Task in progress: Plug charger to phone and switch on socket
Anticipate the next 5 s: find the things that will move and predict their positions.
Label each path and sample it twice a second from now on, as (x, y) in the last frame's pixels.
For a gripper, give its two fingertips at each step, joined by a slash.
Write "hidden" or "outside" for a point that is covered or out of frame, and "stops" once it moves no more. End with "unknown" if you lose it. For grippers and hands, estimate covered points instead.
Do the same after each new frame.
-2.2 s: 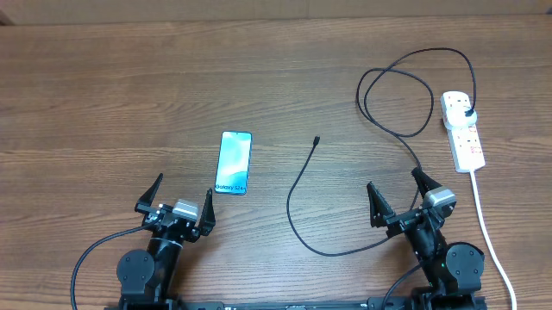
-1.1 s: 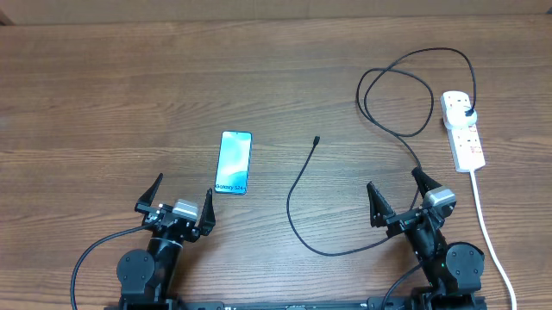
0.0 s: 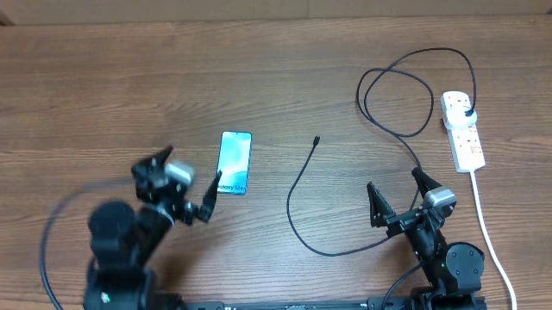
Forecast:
Galaxy smartphone with blue screen: (233, 163) (233, 163) (233, 163) (233, 163) (233, 163) (236, 159) (250, 141) (271, 141) (258, 129) (251, 121) (253, 116)
robot's left gripper: (173, 148)/(219, 171) (202, 102)/(238, 108) (221, 140)/(260, 139) (217, 159)/(253, 159) (218, 161)/(252, 161) (221, 164)/(249, 163) (235, 134)/(265, 129) (262, 142)/(288, 126) (235, 132)/(254, 107) (240, 130)/(256, 104) (236, 127)/(251, 100)
robot's right gripper: (371, 184)/(413, 170) (372, 185)/(413, 170) (372, 184)/(413, 170) (372, 184)/(413, 170) (372, 184)/(413, 170) (372, 184)/(413, 170) (372, 184)/(413, 170) (370, 185)/(411, 171) (371, 178)/(407, 171) (353, 129)/(385, 139) (335, 132)/(354, 149)

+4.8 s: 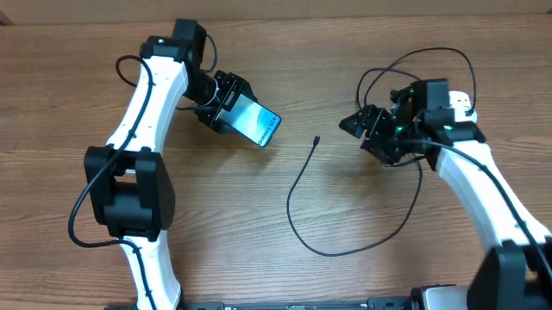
Galaxy smartphone with blue screen: (250, 118) (257, 113) (272, 106) (263, 111) (247, 119) (258, 123) (264, 123) (271, 123) (320, 68) (316, 62) (315, 59)
robot's left gripper: (238, 128)/(253, 101) (249, 124)/(261, 95) (265, 117)/(274, 84) (254, 123)/(265, 92) (233, 130)/(246, 102) (251, 134)/(265, 106) (257, 135)/(271, 107) (256, 137)/(276, 101) (286, 81)/(298, 56) (308, 60)/(314, 39) (312, 49)/(312, 46)
robot's right gripper: (342, 126)/(362, 144) (333, 133)/(352, 150) (333, 133)/(352, 150) (328, 125)/(345, 142) (280, 123)/(297, 131) (265, 129)/(278, 136) (272, 128)/(277, 131) (278, 127)/(278, 127) (321, 77)/(321, 77) (318, 66)/(318, 66) (314, 68)/(314, 68)

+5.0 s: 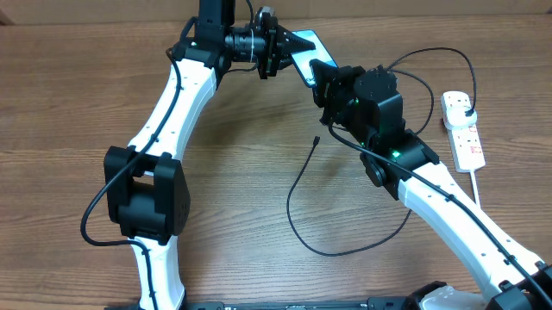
Galaxy smartphone with blue screen: (315, 59) (304, 63) (232, 98) (223, 99) (221, 99) (222, 99) (232, 96) (243, 93) (252, 93) (261, 92) (264, 92)
black charger cable plug: (317, 140) (317, 140) (317, 140) (316, 140) (315, 140) (313, 140) (305, 125) (294, 122) (283, 129) (271, 137) (270, 138)
robot's left gripper: (312, 49)/(312, 46) (305, 51)/(305, 50) (231, 89)/(232, 88) (222, 87)/(222, 87) (222, 87)/(222, 87) (223, 87)/(223, 86) (235, 87)/(235, 87) (241, 69)/(241, 68) (248, 70)/(248, 70) (269, 77)/(269, 76) (271, 77)/(271, 76)
robot's right gripper: (314, 68)/(314, 68) (311, 69)/(312, 82) (333, 109)/(343, 118) (314, 147)/(322, 154) (312, 145)/(320, 150) (310, 144)/(314, 147) (305, 139)/(305, 139) (294, 142)/(294, 142) (271, 157)/(272, 157) stops

